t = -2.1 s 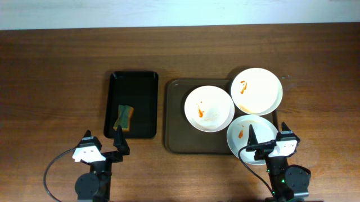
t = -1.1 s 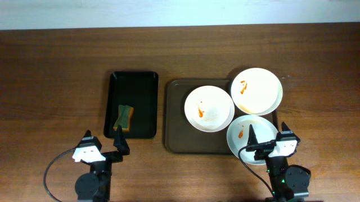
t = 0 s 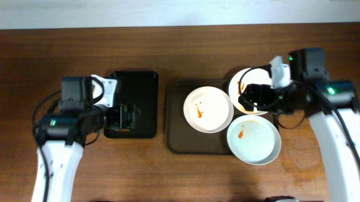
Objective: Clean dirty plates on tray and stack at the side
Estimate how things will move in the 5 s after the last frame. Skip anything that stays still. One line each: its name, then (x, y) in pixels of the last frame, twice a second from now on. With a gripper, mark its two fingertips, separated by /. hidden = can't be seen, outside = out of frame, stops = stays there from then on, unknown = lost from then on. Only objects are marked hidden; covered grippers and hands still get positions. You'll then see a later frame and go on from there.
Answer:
green and yellow sponge: (124, 118) (124, 118) (124, 118) (123, 118) (123, 118) (123, 115) (125, 106) (127, 106) (128, 107) stops
robot's left gripper: (111, 109)/(139, 111) (109, 113)/(129, 110) (108, 115)/(126, 112) (108, 112)/(126, 109) (111, 114)/(130, 110) (122, 109)/(128, 108) (120, 100)/(137, 97) (124, 111)/(133, 111) (117, 105)/(141, 104) (128, 101)/(137, 101) (131, 110)/(133, 110)
robot's right gripper: (240, 100)/(264, 103) (221, 113)/(236, 112) (229, 112)/(238, 112) (232, 115)/(235, 115) stops

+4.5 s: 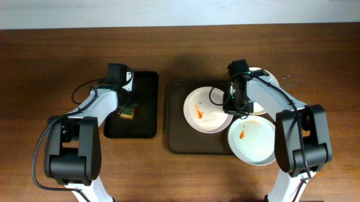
green and yellow sponge: (129, 107) (130, 106) (130, 104) (130, 104) (131, 99) (139, 89) (137, 74) (183, 77) (190, 81) (208, 96) (215, 102)
robot's left gripper: (130, 101)/(135, 101) (131, 110)/(132, 110) (123, 101)/(142, 101) (131, 102)/(135, 102) (129, 92)/(129, 92) (137, 88)/(137, 88) (140, 69)/(140, 69) (187, 74)/(187, 74) (196, 80)/(196, 80) (212, 95)/(212, 95) (220, 101)/(220, 101)
robot's right gripper: (231, 113)/(233, 113) (230, 113)/(233, 113) (231, 113)/(233, 113) (230, 112)/(233, 113) (227, 112)/(235, 113) (224, 112)/(238, 113) (225, 107)/(241, 107) (231, 107)/(238, 108) (231, 112)/(231, 112) stops

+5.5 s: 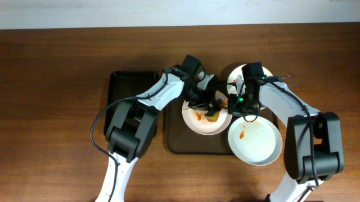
green and yellow sponge: (215, 111) (210, 108) (204, 106) (205, 113) (205, 118) (202, 120) (201, 121) hidden hidden (218, 88) hidden
robot's left gripper: (220, 110)/(220, 110) (221, 118)/(221, 118) (207, 104)/(207, 104) (206, 109)/(206, 109) (205, 113)/(208, 115) (200, 116)/(205, 119) (197, 112)/(197, 112) (198, 98)/(198, 98) (192, 84)/(192, 84) (219, 87)/(219, 87) (207, 80)/(207, 80)

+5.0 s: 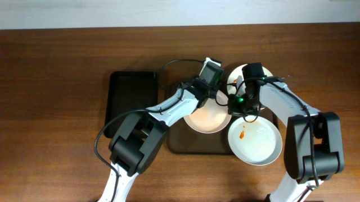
green and yellow sponge: hidden hidden (201, 110) (199, 95) (149, 90) (126, 95) (124, 98) (126, 100) stops
pinkish white plate: (207, 111) (206, 111) (206, 112) (204, 112) (204, 112) (204, 112) (204, 112) (203, 112) (203, 111) (202, 106) (200, 102)
robot's left gripper: (207, 80)/(207, 80) (200, 98)/(200, 98) (202, 111)/(202, 111) (180, 96)/(180, 96) (147, 91)/(147, 91) (119, 94)/(121, 93) (113, 97)/(138, 95) stops
robot's right gripper: (230, 114)/(230, 114) (230, 114)/(230, 114) (230, 114)/(230, 114) (228, 114)/(229, 114) (223, 113)/(235, 115) (223, 113)/(235, 115) (223, 113)/(235, 115) (225, 115)/(225, 115) (232, 98)/(233, 98) (214, 88)/(214, 88) (208, 90)/(208, 90)

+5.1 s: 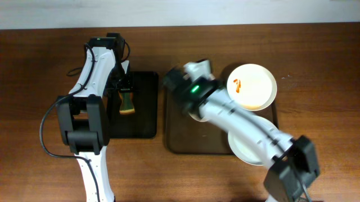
pinkish white plate: (200, 101) (236, 103) (273, 106) (301, 108) stops
cream white plate: (251, 87) (251, 87) (251, 87) (251, 87) (251, 87) (251, 87) (244, 88) (211, 100) (204, 106) (204, 109) (204, 109)
robot's right gripper: (220, 88)/(220, 88) (327, 95)/(327, 96) (314, 115)/(326, 129) (274, 74)/(290, 74) (270, 85)/(282, 83) (271, 84)/(277, 84) (271, 84)/(271, 84) (232, 96)/(232, 96) (229, 106)/(237, 107) (263, 117)/(274, 120) (262, 165)/(267, 170)

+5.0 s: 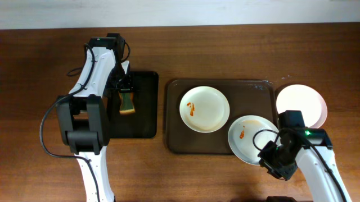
pale blue plate: (255, 140) (255, 140) (254, 135) (252, 128) (252, 125) stops
robot's left gripper: (113, 97)/(138, 96) (113, 97)/(138, 96) (113, 97)/(138, 96) (113, 97)/(138, 96) (113, 97)/(138, 96) (113, 97)/(138, 96) (113, 97)/(138, 96) (118, 103)/(141, 100) (126, 97)/(133, 96) (121, 108)/(138, 106) (126, 97)/(139, 96)
robot's right gripper: (262, 165)/(267, 170) (263, 158)/(269, 165) (267, 162)/(267, 162) (291, 132)/(291, 133) (260, 86)/(272, 89) (221, 99)/(228, 98) (224, 105)/(227, 105) stops

